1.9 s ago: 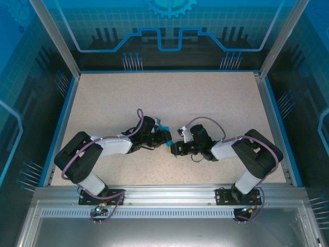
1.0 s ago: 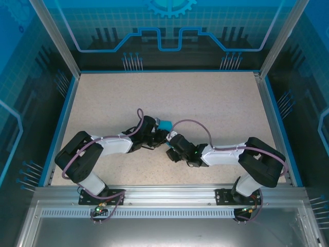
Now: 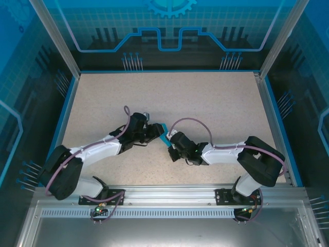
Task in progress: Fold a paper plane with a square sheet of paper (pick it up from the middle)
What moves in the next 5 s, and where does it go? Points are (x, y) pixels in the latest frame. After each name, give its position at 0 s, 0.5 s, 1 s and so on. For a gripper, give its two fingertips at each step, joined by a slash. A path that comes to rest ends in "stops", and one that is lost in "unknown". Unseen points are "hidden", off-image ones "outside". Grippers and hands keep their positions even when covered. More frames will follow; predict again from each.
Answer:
robot's left gripper: (157, 134)/(163, 131) (154, 136)/(160, 133) (160, 139)/(165, 136) (162, 140)/(167, 137) (163, 139)/(168, 137) (162, 140)/(167, 138) (162, 140)/(167, 137) (162, 139)/(167, 136) (162, 138)/(167, 135) (160, 135)/(165, 131) (155, 134)/(161, 129)
robot's right gripper: (171, 148)/(171, 148) (171, 149)/(171, 149) (168, 150)/(168, 150) (166, 149)/(166, 149) (166, 149)/(166, 149) (164, 149)/(167, 149) (166, 147)/(171, 145) (163, 153)/(168, 148) (164, 149)/(166, 147) (166, 147)/(166, 147) (166, 146)/(166, 146)

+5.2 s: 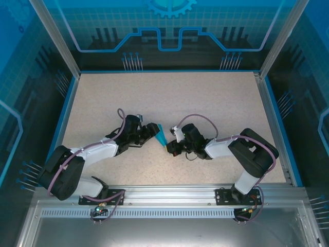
robot's left gripper: (150, 136)/(158, 130) (151, 136)/(159, 129) (152, 137)/(159, 132) (157, 139)/(162, 135) (163, 134)/(168, 130) (164, 132)/(169, 128) (162, 128)/(167, 125) (160, 131)/(166, 128) (160, 133)/(166, 129) stops

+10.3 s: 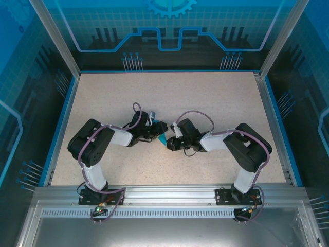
robot's right gripper: (167, 145)/(168, 145) (169, 145)/(172, 145) (163, 140)/(163, 140) (165, 143)/(165, 143) (168, 144)/(168, 144) (169, 145)/(169, 145) (163, 140)/(164, 140) (166, 141)/(166, 141) (164, 143)/(165, 143) (169, 143)/(169, 143) (172, 146)/(173, 146)

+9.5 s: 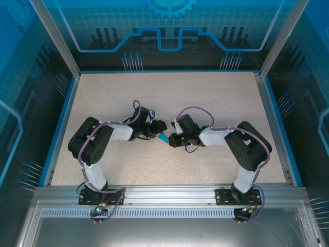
robot's left gripper: (162, 132)/(166, 128) (161, 126)/(167, 122) (165, 133)/(170, 130) (163, 138)/(168, 134) (163, 138)/(168, 135) (163, 138)/(168, 135) (163, 138)/(168, 135) (163, 138)/(168, 135) (163, 137)/(168, 134) (159, 134)/(164, 130) (153, 129)/(158, 124)

